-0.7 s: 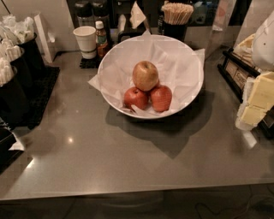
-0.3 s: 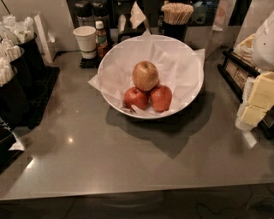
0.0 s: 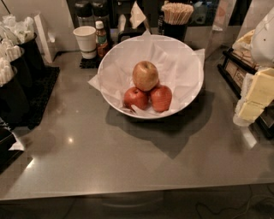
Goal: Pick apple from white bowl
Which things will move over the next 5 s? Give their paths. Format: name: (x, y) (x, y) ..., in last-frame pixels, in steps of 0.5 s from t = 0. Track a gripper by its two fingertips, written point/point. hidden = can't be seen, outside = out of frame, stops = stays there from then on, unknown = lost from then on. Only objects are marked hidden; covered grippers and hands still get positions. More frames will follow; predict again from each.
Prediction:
robot gripper: (241, 122)/(234, 46) (218, 98)/(210, 34) (193, 80)/(183, 29) (187, 81)/(180, 33) (176, 84)/(169, 42) (165, 87)/(157, 52) (160, 88)/(154, 56) (156, 89)/(149, 58) (148, 90)/(141, 61) (143, 89)/(138, 62) (141, 86)/(139, 60)

